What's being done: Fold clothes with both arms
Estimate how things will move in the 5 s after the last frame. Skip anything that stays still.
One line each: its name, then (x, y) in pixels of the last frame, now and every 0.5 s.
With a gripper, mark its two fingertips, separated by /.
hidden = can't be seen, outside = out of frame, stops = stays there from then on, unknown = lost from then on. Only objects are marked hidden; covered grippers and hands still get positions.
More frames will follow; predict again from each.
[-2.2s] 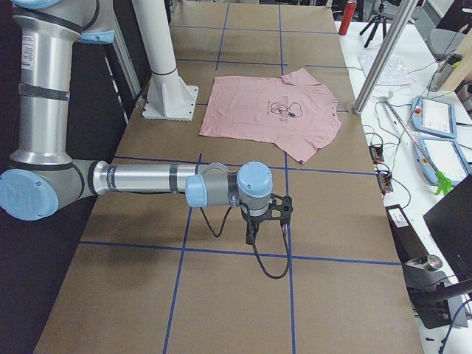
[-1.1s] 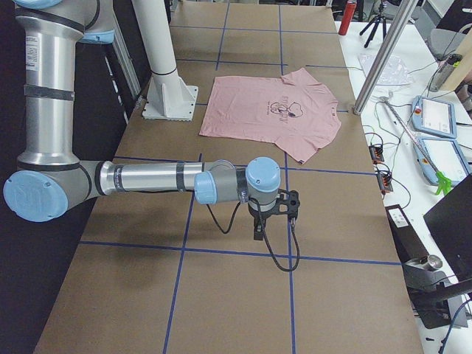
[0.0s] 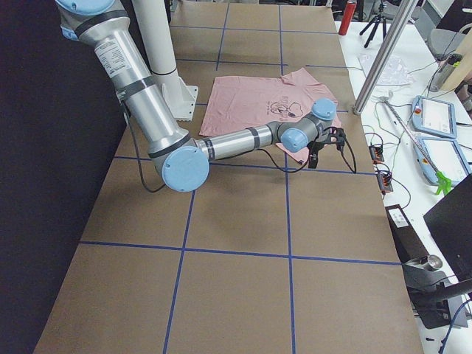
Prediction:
robot's right gripper: (310, 150)/(310, 167) (311, 150)/(308, 162) (306, 154)/(304, 163) (304, 158)/(302, 165) (304, 160)/(303, 164) (303, 160)/(303, 160) (304, 157)/(304, 158) (304, 156)/(302, 163) (302, 158)/(301, 165) (302, 160)/(300, 166) (301, 163)/(301, 163)

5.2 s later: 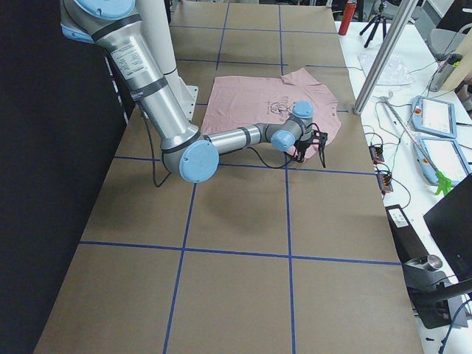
robot's left gripper: outside outside outside outside outside (271, 1)/(268, 3) (281, 26)/(280, 29) (290, 49)/(291, 53) (297, 60)/(298, 65) (300, 66)/(300, 70) (302, 67)/(303, 72)
robot's right gripper: (301, 161)/(301, 161) (303, 150)/(303, 150) (302, 130)/(302, 130) (302, 122)/(302, 122) (306, 118)/(304, 122) (307, 110)/(302, 123) (293, 110)/(287, 125) (277, 106)/(271, 122) (275, 109)/(269, 126) (275, 112)/(268, 129) (274, 114)/(268, 130)

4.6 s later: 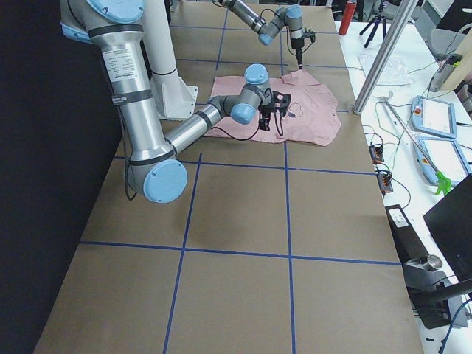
robot's left gripper: (300, 66)/(300, 71) (302, 67)/(303, 72) (302, 69)/(302, 73) (302, 71)/(302, 71) (301, 74)/(301, 74) (305, 89)/(305, 89) (307, 90)/(308, 90) (287, 79)/(289, 80) (271, 68)/(273, 69) stops
robot's right gripper: (275, 113)/(268, 129) (274, 114)/(268, 130) (274, 114)/(268, 131) (274, 113)/(268, 130) (274, 112)/(267, 129) (273, 114)/(267, 131) (273, 115)/(267, 131) (273, 112)/(266, 129) (246, 106)/(238, 120) (215, 115)/(207, 124) (209, 123)/(201, 132)

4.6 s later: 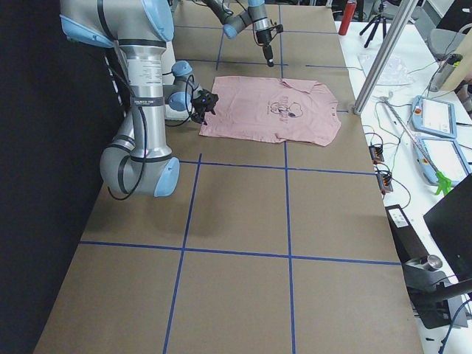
robot's left gripper: (270, 67)/(272, 68) (270, 68)/(272, 68) (270, 68)/(272, 68) (270, 68)/(272, 69) (270, 68)/(272, 68) (262, 60)/(264, 61) (251, 58)/(254, 60) (232, 66)/(236, 70) (215, 75)/(218, 80) (212, 79)/(214, 83) (211, 81)/(212, 85)
robot's right gripper: (214, 116)/(206, 125) (208, 124)/(200, 133) (206, 129)/(198, 136) (204, 130)/(198, 136) (202, 134)/(201, 134) (202, 131)/(201, 131) (200, 136)/(200, 136) stops

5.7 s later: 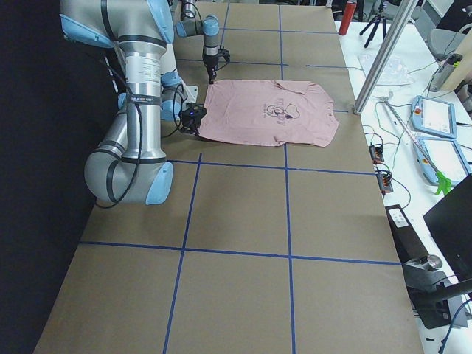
pink t-shirt: (268, 113) (268, 112) (276, 112) (285, 112) (290, 113) (296, 113) stops
robot's left gripper: (211, 84)/(212, 85) (211, 81)/(211, 81) (221, 68)/(221, 68) (255, 69)/(255, 69) (288, 68)/(288, 68) (304, 71)/(304, 71) (310, 76)/(310, 76) (311, 77)/(311, 77) (312, 77)/(312, 78) (314, 70)/(316, 73) (312, 66)/(314, 69)
robot's right gripper: (198, 136)/(198, 136) (198, 134)/(198, 134) (213, 127)/(213, 127) (256, 126)/(256, 126) (297, 128)/(297, 128) (314, 129)/(314, 129) (319, 135)/(319, 135) (319, 137)/(319, 137) (319, 137)/(319, 138) (318, 127)/(315, 134) (287, 127)/(281, 136)

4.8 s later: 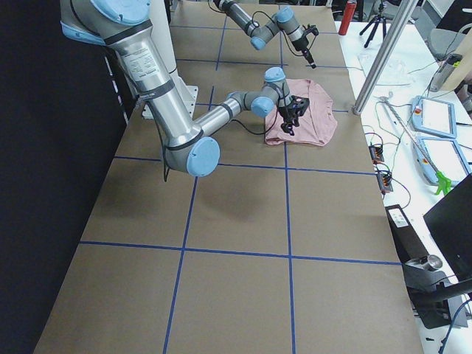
pink t-shirt: (299, 113) (299, 113) (299, 113) (299, 113) (299, 113) (297, 114) (278, 118) (259, 121) (240, 125) stops
robot's left gripper: (313, 67)/(314, 69) (312, 66)/(314, 69) (312, 66)/(313, 69) (311, 66)/(313, 69) (311, 66)/(312, 69) (309, 64)/(311, 67) (306, 60)/(307, 62) (297, 58)/(300, 59) (282, 65)/(286, 65) (263, 71)/(267, 72) (248, 81)/(252, 84)
robot's right gripper: (298, 127)/(293, 135) (274, 129)/(267, 139) (268, 133)/(262, 142) (268, 136)/(262, 144) (265, 141)/(265, 141) (259, 140)/(259, 140) (229, 132)/(229, 132) (191, 118)/(191, 118) (189, 113)/(183, 121) (204, 108)/(194, 122) (211, 103)/(202, 117)

